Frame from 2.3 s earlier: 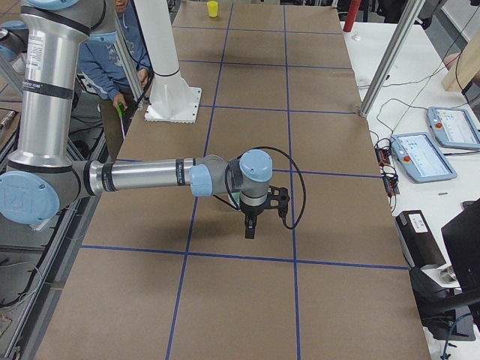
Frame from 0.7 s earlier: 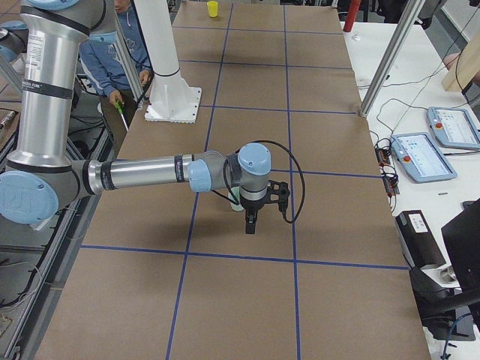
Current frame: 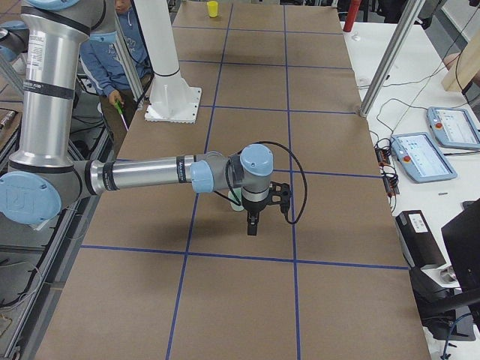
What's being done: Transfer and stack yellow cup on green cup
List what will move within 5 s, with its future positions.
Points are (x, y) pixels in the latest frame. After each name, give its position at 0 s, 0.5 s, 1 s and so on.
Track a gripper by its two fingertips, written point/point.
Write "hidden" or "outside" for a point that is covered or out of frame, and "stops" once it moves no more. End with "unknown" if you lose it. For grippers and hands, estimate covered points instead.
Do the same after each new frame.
robot's left gripper: outside/(258, 3) outside/(259, 3) outside/(258, 4) (256, 0)/(255, 4) outside/(254, 4) (255, 5)/(259, 11) (251, 8)/(260, 15) (238, 6)/(250, 12) (224, 8)/(236, 11) (216, 6)/(227, 6) (207, 11)/(218, 11)

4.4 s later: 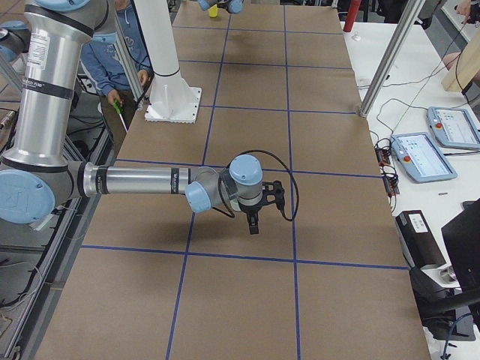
yellow cup: (212, 9) hidden hidden hidden hidden hidden hidden hidden hidden hidden (275, 18)
robot's left gripper: (218, 7)/(230, 7) (209, 9)/(221, 8) (205, 12)/(216, 13) (205, 13)/(216, 14) (204, 13)/(215, 13) (204, 12)/(215, 13) (205, 10)/(213, 10) (205, 1)/(212, 2) (215, 1)/(223, 4) (245, 8)/(253, 12) (275, 19)/(281, 25)

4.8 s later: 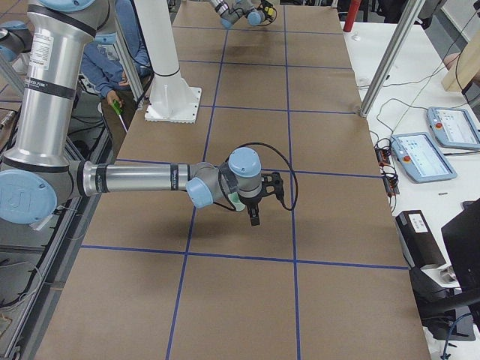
yellow cup: (269, 13) (283, 24) (298, 36) (305, 49) (295, 63) hidden hidden hidden hidden hidden hidden
robot's left gripper: (260, 13)/(268, 18) (291, 25)/(296, 31) (304, 36)/(305, 43) (306, 54)/(304, 61) (297, 70)/(292, 76) (288, 79)/(280, 85) (273, 85)/(262, 88) (264, 87)/(252, 88) (256, 89)/(243, 89) stops
robot's right gripper: (251, 198)/(255, 220) (259, 195)/(263, 217) (277, 178)/(280, 200) (285, 152)/(286, 172) (292, 119)/(290, 137) (287, 101)/(284, 119) (278, 90)/(275, 108) (267, 83)/(262, 100) (258, 78)/(254, 94) (252, 78)/(248, 94) (247, 78)/(244, 93)

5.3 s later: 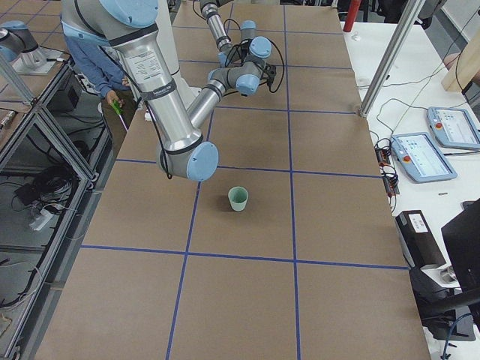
yellow cup: hidden hidden hidden hidden hidden hidden hidden hidden (254, 172) (247, 179) (243, 185)
robot's right gripper: (246, 78)/(243, 93) (246, 80)/(243, 93) (246, 83)/(245, 89) (246, 83)/(246, 86) (247, 81)/(246, 84) (253, 83)/(253, 84) (267, 102)/(266, 103) (262, 142)/(262, 143) (247, 181)/(246, 182) (240, 188)/(240, 188) (238, 189)/(238, 190)

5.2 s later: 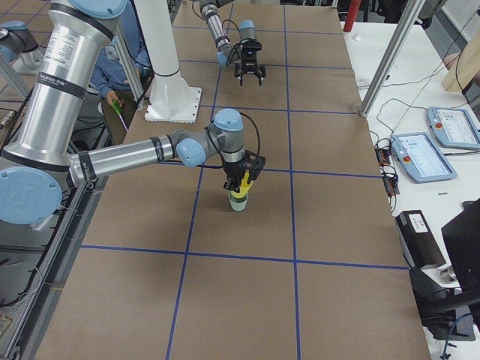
yellow cup: (242, 186) (241, 190) (239, 196) stops
robot's left gripper: (258, 85)/(241, 85) (259, 85)/(241, 85) (259, 86)/(241, 86) (262, 85)/(244, 85) (277, 78)/(263, 81) (297, 55)/(288, 61) (300, 26)/(296, 31) (295, 11)/(293, 16) (287, 2)/(285, 7) outside/(271, 2) outside/(262, 0)
robot's right gripper: (238, 190)/(237, 191) (237, 192)/(236, 192) (237, 192)/(236, 194) (241, 183)/(233, 196) (251, 173)/(241, 191) (262, 171)/(253, 189) (269, 175)/(260, 193) (275, 181)/(269, 201) (275, 194)/(270, 215) (275, 195)/(272, 218) (279, 193)/(276, 216)

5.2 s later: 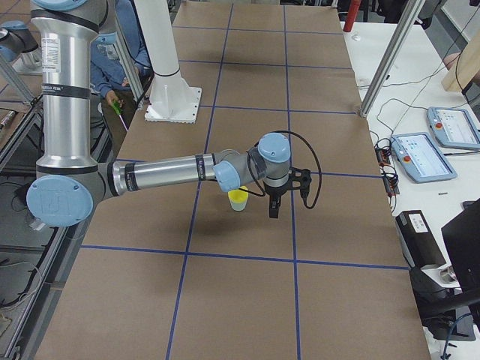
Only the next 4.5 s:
robot's right gripper: (277, 192)/(275, 215) (273, 195)/(271, 217) (266, 201)/(266, 224) (265, 203)/(265, 226) (266, 201)/(265, 224) stops

